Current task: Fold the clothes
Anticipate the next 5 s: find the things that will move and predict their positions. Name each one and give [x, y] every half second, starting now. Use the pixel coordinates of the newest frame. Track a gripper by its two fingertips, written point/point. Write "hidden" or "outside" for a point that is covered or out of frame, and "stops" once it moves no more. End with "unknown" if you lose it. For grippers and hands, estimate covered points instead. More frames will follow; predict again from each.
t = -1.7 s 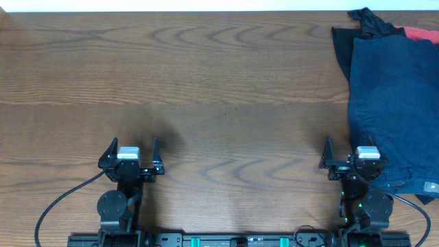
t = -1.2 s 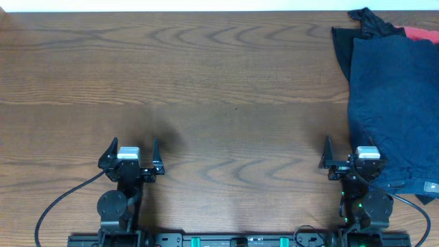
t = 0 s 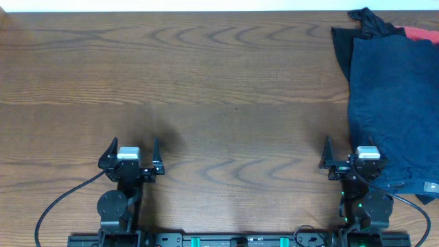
dark blue shorts: [399, 115] [399, 115] [399, 115] [399, 115] [399, 115] [400, 115] [400, 115] [380, 113] [356, 110] [326, 112] [307, 114]
robot's left gripper: [118, 139]/[155, 141] [118, 139]/[155, 141] [118, 139]/[155, 141] [121, 142]/[156, 141] [116, 131]/[153, 128] [119, 127]/[155, 124] [119, 125]/[155, 121] [119, 124]/[155, 121] [119, 123]/[155, 120] [119, 122]/[155, 119] [158, 128]/[189, 125]
robot's right gripper: [328, 137]/[367, 137] [328, 137]/[367, 137] [327, 137]/[367, 137] [328, 137]/[366, 138] [337, 111]/[378, 113] [338, 89]/[371, 92] [348, 105]/[368, 109] [359, 108]/[359, 108] [307, 70]/[307, 70] [226, 78]/[241, 71] [315, 73]/[355, 75]

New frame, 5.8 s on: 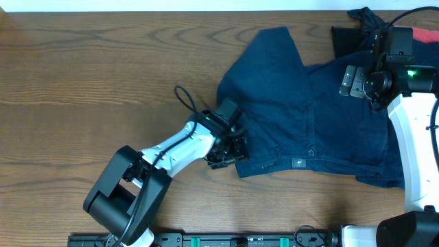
dark blue shorts: [307, 114] [301, 114] [251, 112] [217, 111] [209, 111] [209, 111] [209, 111] [209, 112] [219, 113] stops
robot's left gripper: [230, 165]/[250, 161] [245, 168]/[248, 167] [177, 128]/[178, 128] [129, 135]/[157, 116] [154, 167]/[181, 153] [169, 183]/[183, 176] [166, 190]/[176, 185] [169, 188]/[170, 187] [164, 177]/[168, 175] [145, 169]/[166, 160] [157, 188]/[167, 172]
robot's right gripper: [350, 84]/[391, 92] [350, 87]/[390, 96] [352, 91]/[392, 100] [333, 103]/[371, 112] [295, 122]/[328, 127] [292, 106]/[318, 110] [287, 101]/[304, 104] [294, 95]/[294, 95] [328, 74]/[339, 79] [330, 98]/[351, 103] [330, 108]/[352, 113]

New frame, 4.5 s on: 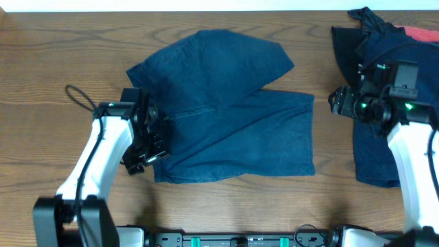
dark blue shorts: [219, 110] [219, 110] [219, 110] [219, 111] [219, 111] [218, 112] [217, 113] [212, 110] [210, 109] [210, 111] [211, 114]
robot's left gripper: [145, 170]/[167, 160] [157, 189]/[167, 173] [161, 183]/[167, 172] [163, 179]/[164, 177] [163, 179]/[164, 177] [163, 181]/[164, 179] [163, 181]/[164, 180] [160, 175]/[161, 175] [164, 177]/[165, 176] [143, 151]/[143, 150] [136, 132]/[137, 131]
robot's right gripper: [330, 99]/[352, 105] [330, 108]/[351, 113] [326, 133]/[349, 146] [307, 160]/[331, 185] [293, 172]/[307, 193] [299, 165]/[306, 178] [307, 164]/[307, 164] [321, 127]/[321, 127] [343, 92]/[343, 92] [291, 44]/[291, 44] [269, 52]/[269, 52]

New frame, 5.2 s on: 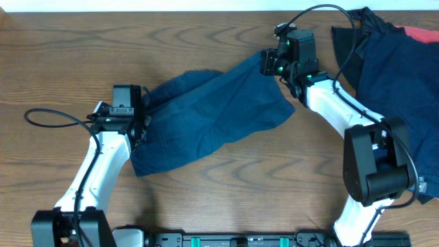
dark blue shorts: [211, 115] [209, 110] [202, 102] [198, 105] [197, 105] [195, 105] [214, 107] [233, 110] [241, 110] [241, 111] [232, 115]
robot's left gripper: [132, 128]/[133, 127] [130, 127]/[131, 126] [124, 121]/[125, 120] [108, 123]/[120, 98] [110, 108]/[123, 92] [124, 111]/[137, 99] [132, 121]/[146, 110] [156, 129]/[178, 112] [164, 141]/[185, 126] [176, 141]/[177, 140] [169, 125]/[170, 125]
robot's right gripper: [264, 53]/[264, 53] [256, 40]/[256, 40] [256, 32]/[256, 32] [238, 44]/[260, 42] [274, 73]/[301, 78] [249, 97]/[270, 98] [282, 106]/[282, 106] [311, 114]/[330, 119] [319, 94]/[343, 101] [317, 88]/[319, 88] [268, 93]/[268, 93]

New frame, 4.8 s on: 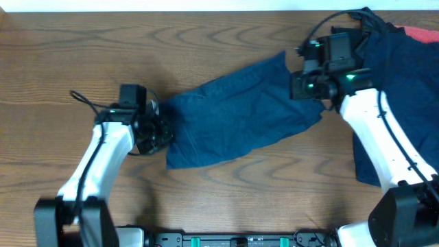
dark blue shorts: [238, 114] [224, 116] [212, 125] [215, 125] [218, 124] [229, 123] [233, 123] [236, 123] [237, 124] [237, 125] [241, 123]
robot's left gripper: [172, 137]/[173, 137] [168, 128]/[169, 128] [165, 108]/[166, 107] [165, 109]/[166, 109] [166, 109]/[167, 109] [199, 103]/[200, 103] [238, 107]/[239, 107] [241, 105]/[244, 104] [231, 104]/[246, 102] [193, 105]/[207, 100] [191, 106]/[206, 101]
robot's right gripper: [289, 84]/[289, 84] [234, 113]/[234, 113] [191, 144]/[191, 144] [220, 115]/[223, 113] [262, 120]/[263, 119] [262, 123]/[263, 123] [262, 123]/[263, 123] [262, 123]/[263, 123] [267, 125]/[267, 125] [268, 109]/[284, 106] [257, 133]/[258, 132]

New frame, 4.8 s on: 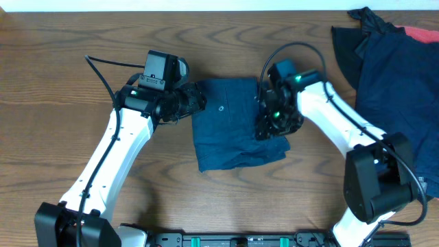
dark blue shorts: [237, 125] [247, 119] [258, 114] [266, 109] [268, 108] [269, 108] [270, 111] [272, 113] [260, 107] [233, 91] [205, 76]
robot's left gripper: [191, 105]/[206, 100] [189, 109]/[204, 104] [188, 110]/[203, 105] [190, 98]/[205, 95] [201, 86]/[215, 87] [212, 94]/[225, 97] [214, 125]/[222, 126] [200, 104]/[229, 105] [218, 92]/[243, 93] [237, 103]/[258, 103] [228, 88]/[230, 88]
robot's right gripper: [257, 139]/[272, 136] [242, 119]/[242, 119] [290, 125]/[290, 125] [310, 100]/[314, 101] [307, 84]/[321, 86] [300, 116]/[310, 117] [296, 101]/[308, 102] [294, 98]/[318, 97] [298, 101]/[333, 100] [298, 105]/[334, 104] [299, 108]/[334, 106]

